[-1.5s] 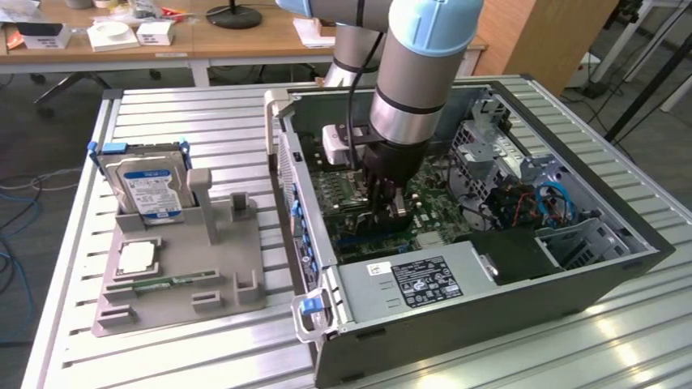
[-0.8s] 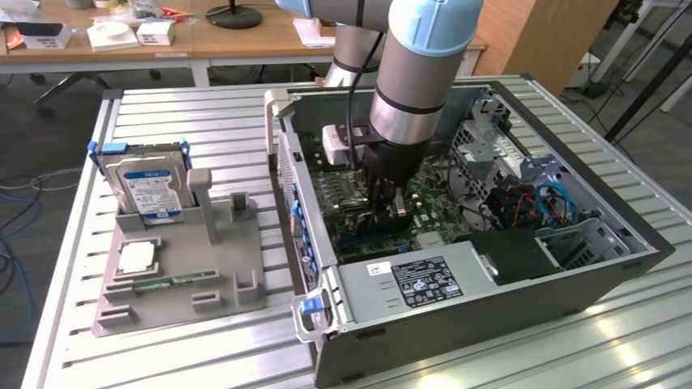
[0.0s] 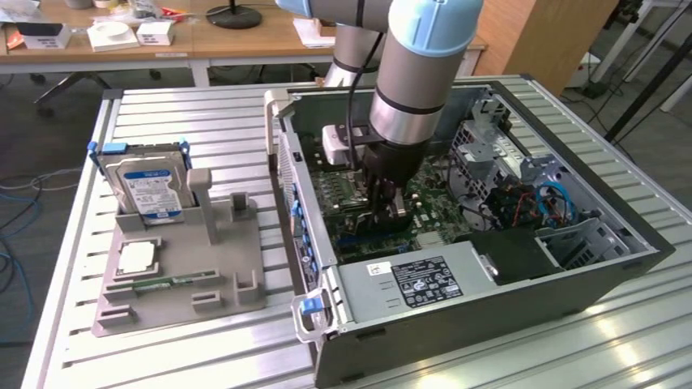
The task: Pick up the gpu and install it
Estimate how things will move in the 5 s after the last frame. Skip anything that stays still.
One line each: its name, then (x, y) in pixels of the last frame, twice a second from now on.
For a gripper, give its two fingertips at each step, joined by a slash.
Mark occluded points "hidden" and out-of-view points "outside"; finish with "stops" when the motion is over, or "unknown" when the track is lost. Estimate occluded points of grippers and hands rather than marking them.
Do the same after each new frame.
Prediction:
gripper: (371, 219)/(374, 227) (369, 215)/(375, 231) (369, 215)/(375, 231) (370, 212)/(376, 228) (372, 207)/(377, 223) (373, 199)/(380, 215) (376, 189)/(383, 205) (379, 179)/(385, 195) (381, 168)/(388, 185) stops

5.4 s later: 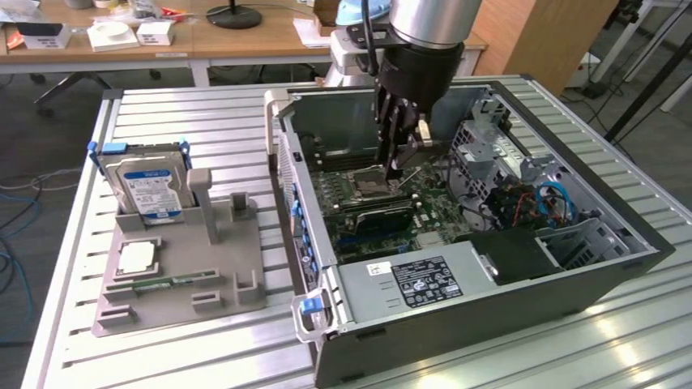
gripper: (383, 163)/(390, 180) (383, 163)/(390, 180) (384, 168)/(388, 176) (386, 172)/(386, 172) (386, 172)/(386, 172) (385, 176)/(385, 176) (384, 180)/(384, 180) (383, 185)/(383, 185) (381, 190)/(381, 190) (380, 194)/(380, 194) (379, 198)/(379, 198)

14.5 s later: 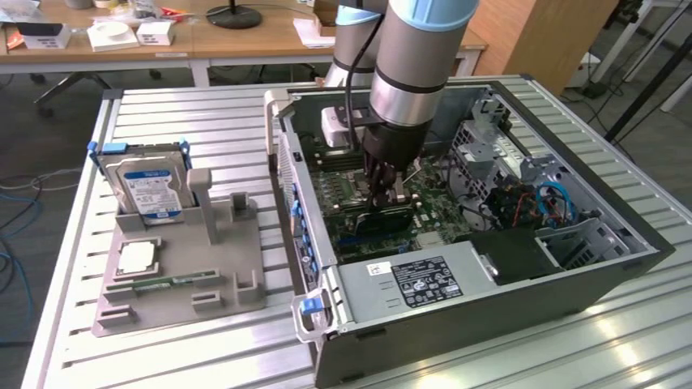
gripper: (373, 211)/(373, 211) (373, 211)/(373, 211) (372, 211)/(373, 211) (372, 211)/(372, 212) (372, 212)/(372, 212) (372, 212)/(372, 212) (373, 209)/(373, 209) (374, 205)/(374, 205) (376, 199)/(376, 199) (378, 190)/(378, 190) (380, 181)/(380, 181)

